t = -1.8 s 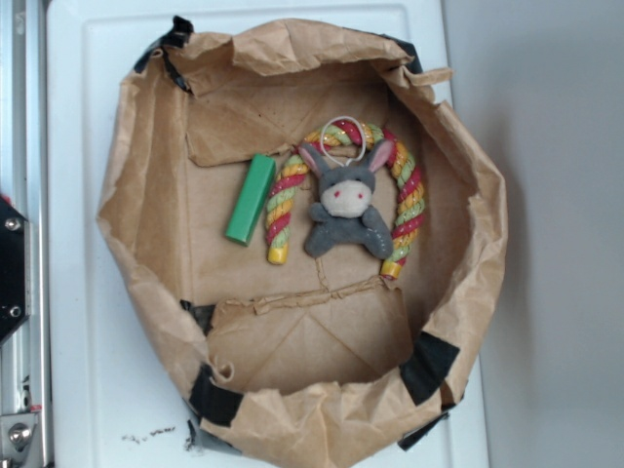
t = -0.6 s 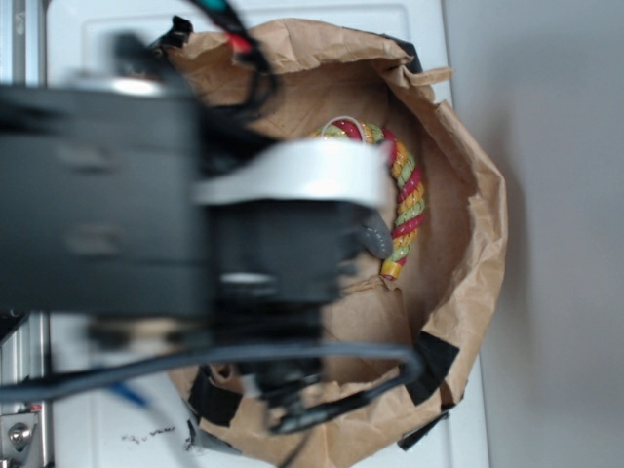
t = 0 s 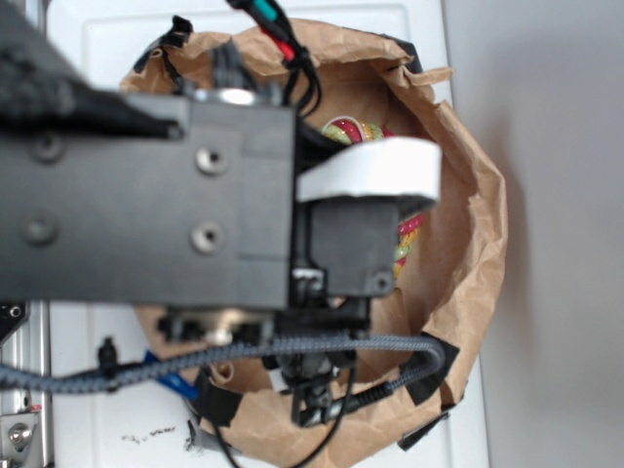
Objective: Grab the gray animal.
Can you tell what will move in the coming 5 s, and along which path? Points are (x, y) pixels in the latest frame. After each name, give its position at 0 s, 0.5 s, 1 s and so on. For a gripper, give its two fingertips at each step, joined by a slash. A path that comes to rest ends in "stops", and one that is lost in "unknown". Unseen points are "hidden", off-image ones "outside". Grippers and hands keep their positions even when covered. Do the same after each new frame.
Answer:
green rectangular block: hidden (251, 199) hidden (251, 199) (251, 199) (243, 203) (237, 209) (239, 210) (239, 210) hidden hidden
black robot gripper: (249, 244)/(291, 351) (307, 198)/(354, 290) (330, 190)/(382, 270) (327, 178)/(385, 256) (308, 159)/(368, 234) (289, 171)/(347, 245) (281, 191)/(339, 267) (288, 188)/(348, 265) (293, 181)/(357, 257) (313, 191)/(378, 264) (325, 202)/(378, 270)

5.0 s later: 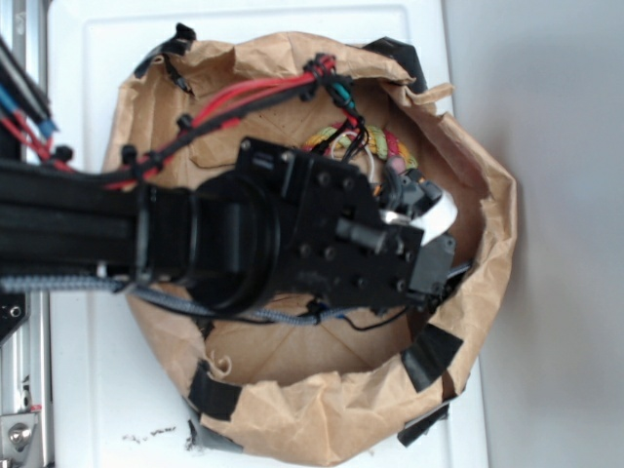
black robot gripper: (325, 202)/(378, 270) (334, 214)/(366, 256) (323, 205)/(355, 248) (312, 195)/(344, 240) (311, 188)/(355, 246) (314, 184)/(372, 255) (333, 201)/(382, 258) (346, 217)/(377, 254) (335, 212)/(362, 246) (320, 202)/(346, 238) (319, 178)/(349, 215)

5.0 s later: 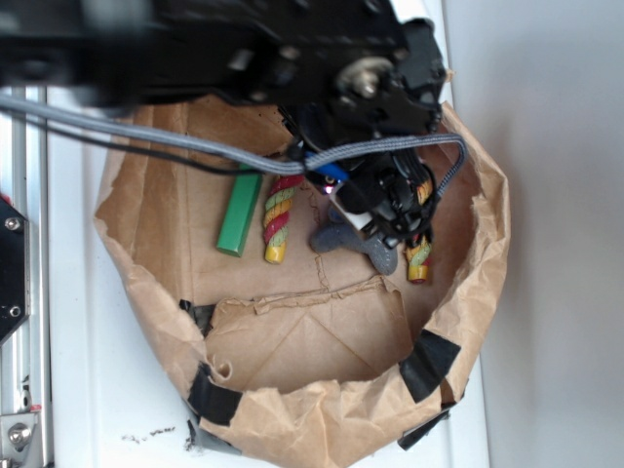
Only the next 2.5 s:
gray plush donkey: (363, 214) (363, 214) (363, 214) hidden hidden (349, 237)
black robot gripper: (319, 178)/(349, 215) (316, 169)/(386, 231) (322, 175)/(395, 247) (327, 185)/(394, 247) (333, 199)/(388, 250) (341, 219)/(376, 257)

